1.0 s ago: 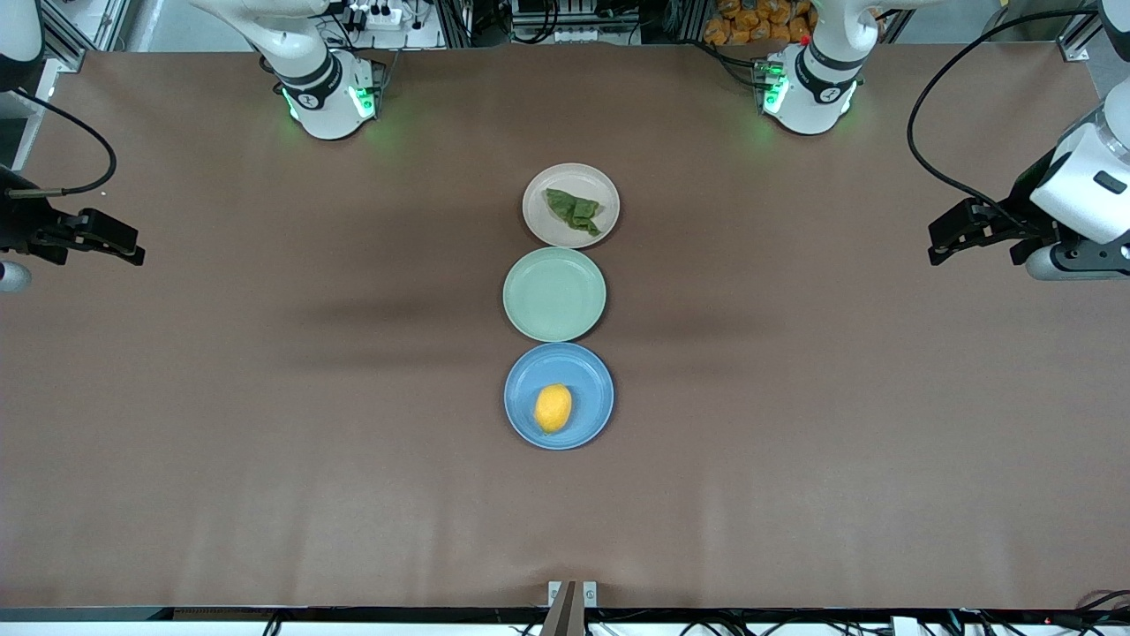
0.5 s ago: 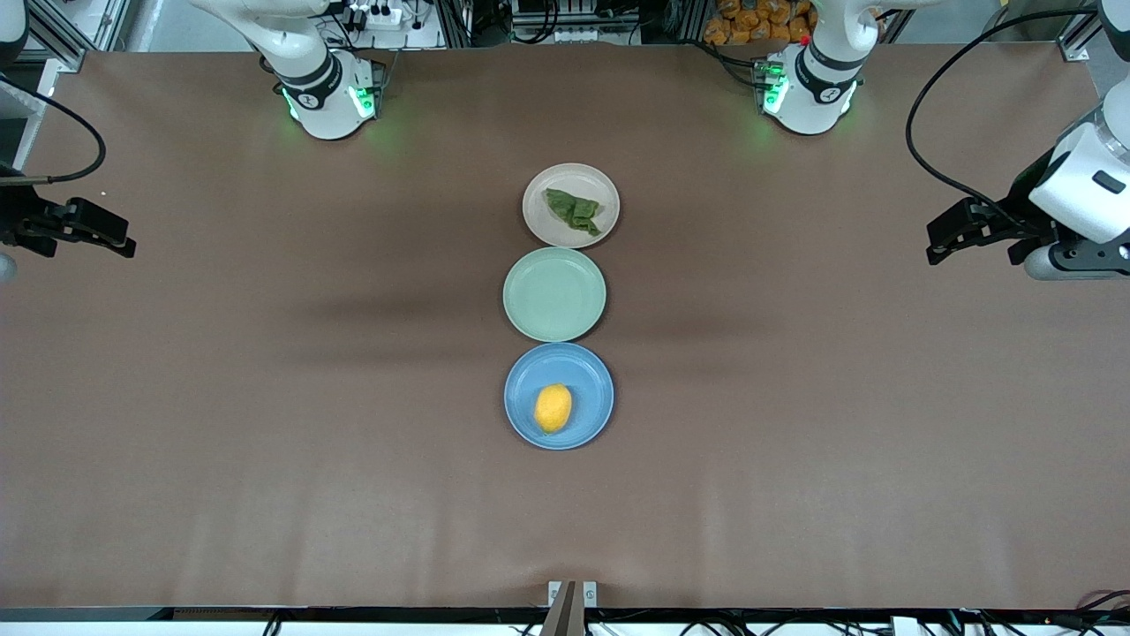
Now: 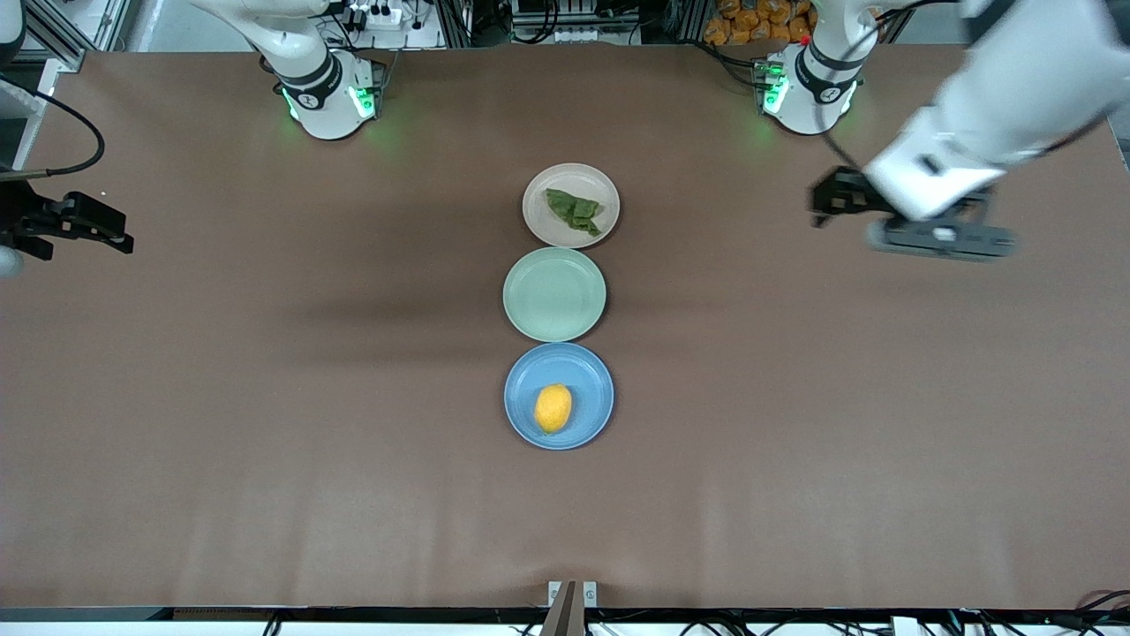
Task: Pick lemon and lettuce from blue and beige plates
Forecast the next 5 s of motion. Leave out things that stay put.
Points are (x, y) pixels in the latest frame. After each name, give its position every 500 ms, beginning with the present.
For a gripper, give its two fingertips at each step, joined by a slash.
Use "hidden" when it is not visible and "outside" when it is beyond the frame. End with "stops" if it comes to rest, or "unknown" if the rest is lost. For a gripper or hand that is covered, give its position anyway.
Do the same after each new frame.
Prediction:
robot's left gripper: (817, 222)/(887, 230) (689, 213)/(750, 226) (602, 211)/(655, 215) (569, 206)/(615, 203) (561, 210)/(604, 204) (559, 214)/(600, 207) (556, 216)/(588, 211) (567, 218)/(575, 217) (576, 235)/(578, 235) (595, 251)/(597, 251) (634, 285)/(636, 285)
robot's right gripper: (56, 253)/(130, 247) (127, 279)/(190, 273) (245, 338)/(305, 341) (336, 408)/(389, 413) (431, 416)/(480, 426) (469, 420)/(515, 434) (497, 416)/(542, 431) (519, 413)/(562, 431) (528, 406)/(570, 425) (536, 408)/(567, 423) (537, 411)/(564, 424)

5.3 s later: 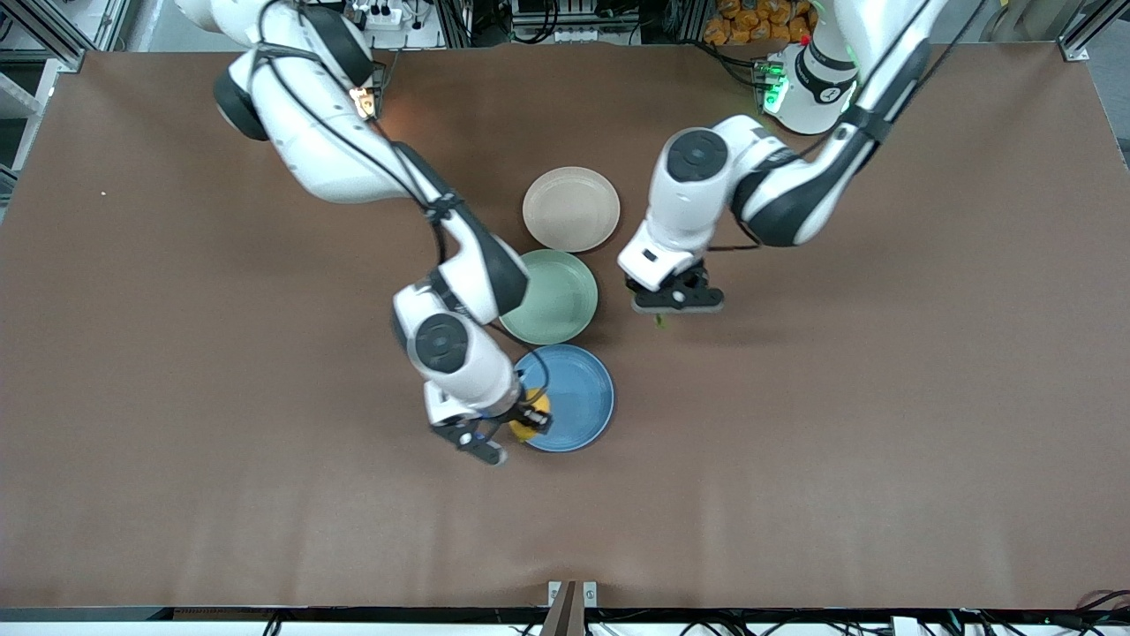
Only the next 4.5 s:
yellow lemon: (530, 413) (434, 401) (338, 372) (286, 351) (279, 338) stops
green lettuce leaf: (657, 297) (738, 345) (768, 375) (793, 388) (808, 395) stops
robot's left gripper: (659, 305)/(661, 305) (739, 358)/(741, 358) (772, 383)/(773, 383) (800, 395)/(802, 395) (817, 405)/(824, 405) (825, 424)/(872, 425) (863, 403)/(922, 399) (910, 339)/(980, 332) (958, 272)/(1031, 261) (957, 242)/(1030, 232)
robot's right gripper: (511, 413)/(539, 427) (414, 405)/(443, 422) (317, 376)/(349, 387) (265, 354)/(294, 360) (262, 341)/(290, 345) (250, 337)/(290, 341) (189, 339)/(239, 345) (103, 335)/(161, 344) (59, 278)/(127, 286) (82, 271)/(152, 276)

